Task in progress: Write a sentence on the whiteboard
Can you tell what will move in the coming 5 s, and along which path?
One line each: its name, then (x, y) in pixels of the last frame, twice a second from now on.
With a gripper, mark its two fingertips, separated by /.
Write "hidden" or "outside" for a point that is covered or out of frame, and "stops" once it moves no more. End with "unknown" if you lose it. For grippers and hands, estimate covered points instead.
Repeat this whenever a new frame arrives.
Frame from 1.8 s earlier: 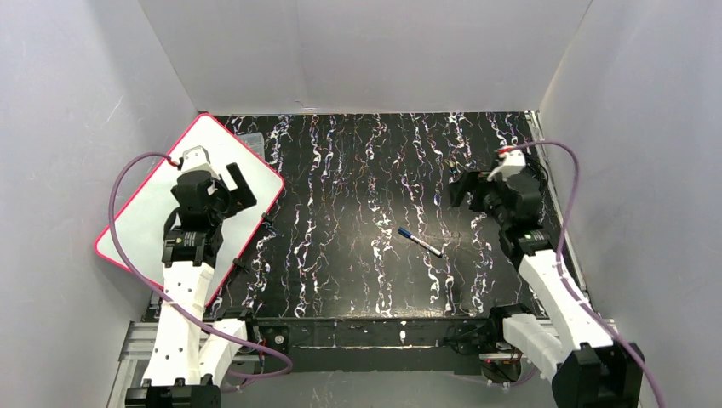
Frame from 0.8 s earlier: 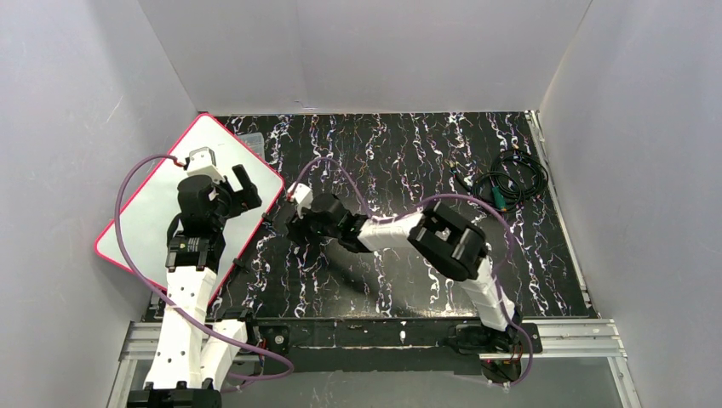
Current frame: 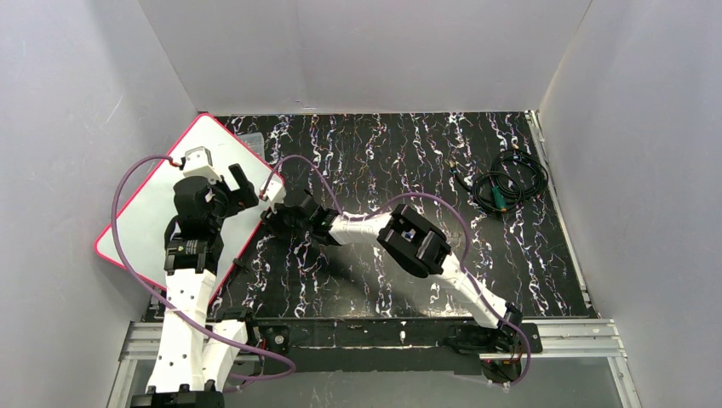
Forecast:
red-framed whiteboard: (194, 213) (208, 212) (222, 212) (262, 207) (298, 198) (319, 188) stops
white marker pen: hidden hidden hidden hidden hidden hidden hidden (422, 243) (420, 244) (414, 248) (399, 267)
blue marker cap: hidden hidden hidden hidden hidden hidden hidden (404, 233) (405, 232) (404, 231) (383, 252)
robot's left gripper: (215, 194)/(250, 183) (216, 194)/(252, 183) (228, 192)/(263, 184) (254, 181)/(286, 181) (258, 184)/(289, 186) (258, 189)/(289, 191) (258, 194)/(289, 195) (287, 179)/(316, 185) (296, 181)/(324, 192) (316, 196)/(337, 217) (348, 242)/(357, 272)
robot's right gripper: (265, 226)/(274, 213) (266, 223)/(267, 221) (290, 230)/(292, 227) (325, 233)/(328, 231) (355, 228)/(358, 226) (374, 223)/(379, 220) (383, 224)/(404, 214) (410, 243)/(432, 235) (416, 249)/(430, 244) (414, 246)/(414, 246) (399, 263)/(399, 263)

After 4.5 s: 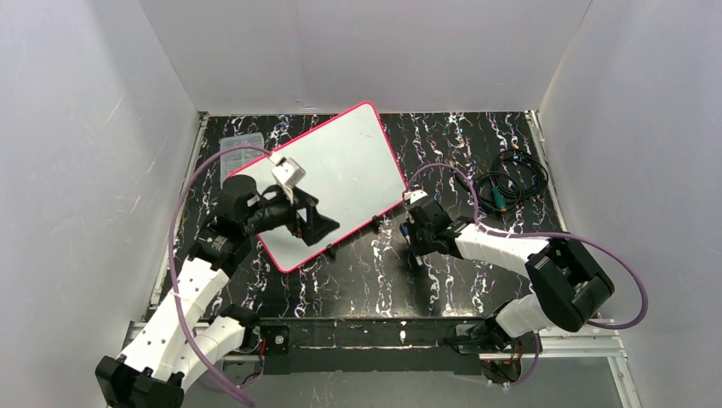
white marker pen: (413, 248) (398, 268) (396, 295) (396, 307) (395, 302) (392, 293) (389, 287) (389, 286) (393, 279) (397, 271) (408, 261)
blue marker cap: (404, 231) (381, 253) (378, 285) (378, 302) (376, 299) (370, 294) (364, 291) (365, 291) (367, 283) (367, 276) (356, 274)
robot's left gripper: (319, 201)/(340, 223) (350, 246)/(359, 276) (358, 277)/(360, 309) (362, 289)/(362, 314) (365, 307)/(365, 311) (362, 293)/(362, 297) (365, 295)/(365, 299) (366, 293)/(367, 297) (367, 293)/(367, 297) (373, 274)/(374, 279) (357, 277)/(358, 281)
robot's right gripper: (413, 247)/(413, 247) (398, 265)/(398, 265) (393, 296)/(393, 296) (388, 303)/(388, 303) (388, 304)/(389, 303) (385, 297)/(398, 280) (381, 288)/(390, 281) (380, 286)/(385, 283) (382, 286)/(383, 285) (390, 269)/(391, 268) (409, 261)/(410, 259)

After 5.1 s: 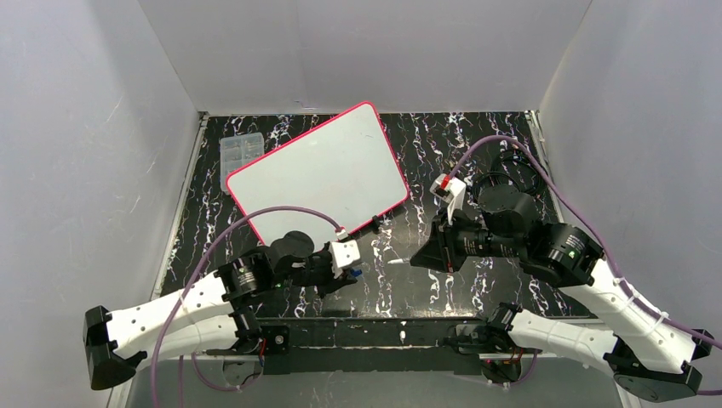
red-framed whiteboard: (322, 187) (322, 187) (322, 187) (322, 187) (322, 187) (322, 187) (322, 187) (322, 187) (322, 187) (326, 188) (339, 186)
white marker pen: (411, 259) hidden hidden hidden hidden (453, 196) (441, 199) stops
blue marker cap: (355, 273) hidden hidden hidden hidden (413, 265) stops
robot's left gripper: (356, 275)/(358, 279) (384, 262)/(387, 264) (405, 259)/(408, 261) (403, 259)/(414, 265) (391, 237)/(415, 253) (301, 178)/(330, 189) (211, 169)/(236, 159) (216, 185)/(233, 174) (234, 180)/(241, 176) (253, 179)/(255, 179) (271, 185)/(271, 185)
robot's right gripper: (411, 259)/(412, 257) (429, 219)/(432, 218) (461, 198)/(464, 199) (464, 196)/(466, 196) (464, 195)/(467, 195) (446, 192)/(449, 192) (436, 196)/(438, 196) stops

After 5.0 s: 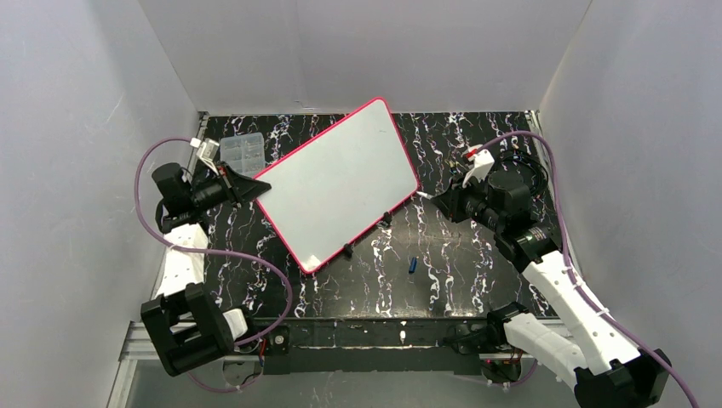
red-framed whiteboard: (340, 186) (351, 189) (362, 192) (371, 194) stops
white marker pen: (437, 201) (415, 203) (394, 206) (370, 207) (338, 202) (327, 201) stops
robot's left gripper: (271, 185)/(272, 185) (292, 189)/(293, 190) (305, 193)/(306, 194) (305, 206)/(309, 209) (298, 199)/(300, 200) stops
robot's right gripper: (433, 198)/(435, 197) (433, 199)/(436, 199) (420, 191)/(422, 190) (366, 208)/(368, 206) (331, 200)/(334, 198) (324, 198)/(326, 196) (319, 196)/(321, 194) (318, 195)/(320, 193) (323, 206)/(325, 205) (325, 201)/(327, 199) (319, 200)/(321, 198)

